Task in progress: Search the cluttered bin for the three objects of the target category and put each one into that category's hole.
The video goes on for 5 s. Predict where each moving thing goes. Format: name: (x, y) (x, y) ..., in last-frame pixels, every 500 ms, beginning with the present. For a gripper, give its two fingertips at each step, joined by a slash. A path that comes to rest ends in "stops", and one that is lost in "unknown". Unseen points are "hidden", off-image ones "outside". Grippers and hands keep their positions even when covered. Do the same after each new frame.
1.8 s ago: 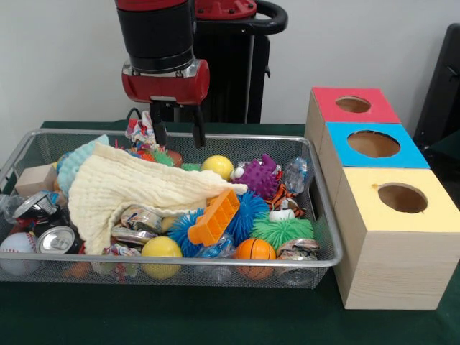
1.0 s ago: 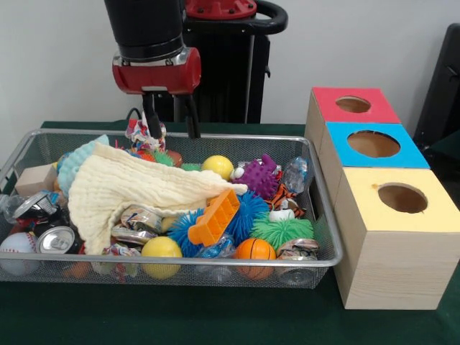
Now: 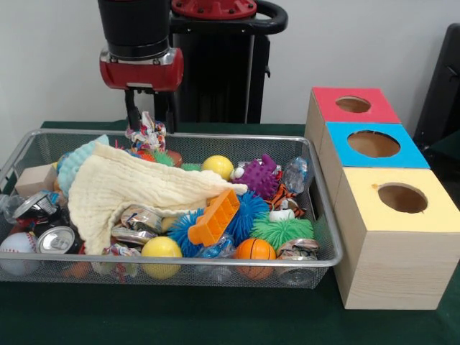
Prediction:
robot gripper: (135, 130)/(172, 133) (118, 133)/(153, 137) (113, 134)/(148, 137) (116, 134)/(152, 136) (124, 134)/(159, 136) (136, 139)/(170, 139) (144, 140)/(177, 140) (145, 140)/(177, 141) (140, 140)/(173, 140) stops

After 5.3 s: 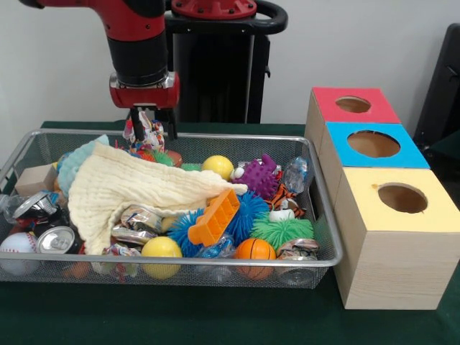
robot gripper: (139, 140)/(173, 139) (141, 141)/(174, 140) (139, 140)/(173, 140) (134, 140)/(168, 139) (122, 144)/(157, 145) (116, 148)/(151, 149) (116, 147)/(150, 149) (118, 139)/(152, 141) (122, 135)/(156, 136) (130, 138)/(163, 139) (137, 145)/(169, 146)

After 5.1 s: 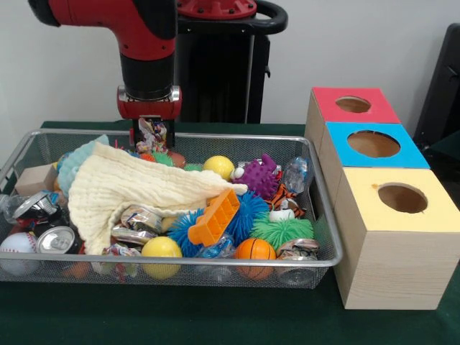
crumpled multicoloured paper: (151, 140) (149, 147) (149, 147) (149, 142) (149, 126) (161, 106) (191, 99) (237, 97) (298, 95) (347, 123) (367, 151)
robot gripper: (138, 147)/(170, 148) (139, 152)/(172, 153) (148, 152)/(164, 152) (149, 147)/(163, 148) (150, 129)/(165, 131) (162, 106)/(178, 108) (191, 98)/(208, 100) (237, 93)/(255, 95) (296, 88)/(316, 89) (344, 113)/(364, 115) (362, 142)/(384, 140)

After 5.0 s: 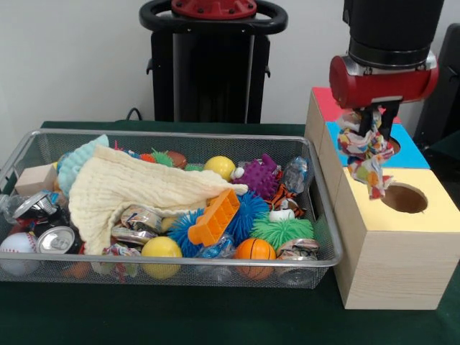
crumpled multicoloured paper: (367, 151) (368, 167) (376, 171) (380, 169) (371, 172) (375, 177) (373, 175) (374, 173) (387, 171) (393, 177) (396, 185)
robot gripper: (362, 142)/(384, 140) (364, 159)/(386, 157) (373, 162)/(395, 162) (377, 160)/(398, 160) (369, 162)/(390, 163) (372, 168)/(393, 169) (371, 170)/(391, 170) (372, 165)/(392, 166) (385, 162)/(404, 164) (389, 171)/(410, 173) (393, 181)/(413, 184)

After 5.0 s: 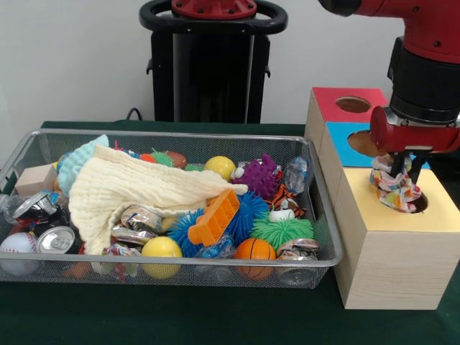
crumpled multicoloured paper: (395, 184) (400, 191) (402, 196) (401, 201) (406, 213) stops
robot gripper: (392, 180)/(412, 183) (400, 191)/(419, 194) (403, 200)/(422, 203) (401, 209)/(421, 210) (400, 220)/(419, 221) (397, 221)/(416, 222) (397, 221)/(416, 222) (390, 220)/(420, 222) (386, 217)/(421, 220) (386, 216)/(421, 219) (386, 214)/(421, 217)

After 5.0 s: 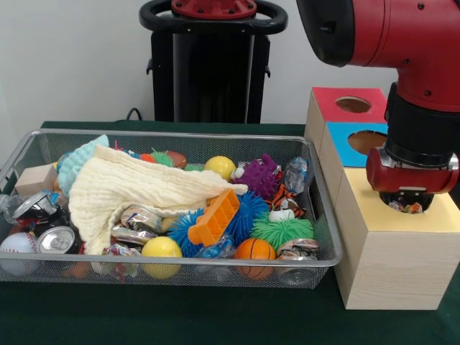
robot gripper: (386, 213)/(421, 216) (386, 213)/(421, 216) (386, 206)/(421, 210) (386, 203)/(421, 209) (387, 197)/(422, 204) (379, 181)/(420, 184) (390, 150)/(438, 155) (385, 144)/(435, 149) (295, 145)/(349, 152) (236, 139)/(287, 146) (206, 160)/(254, 167)

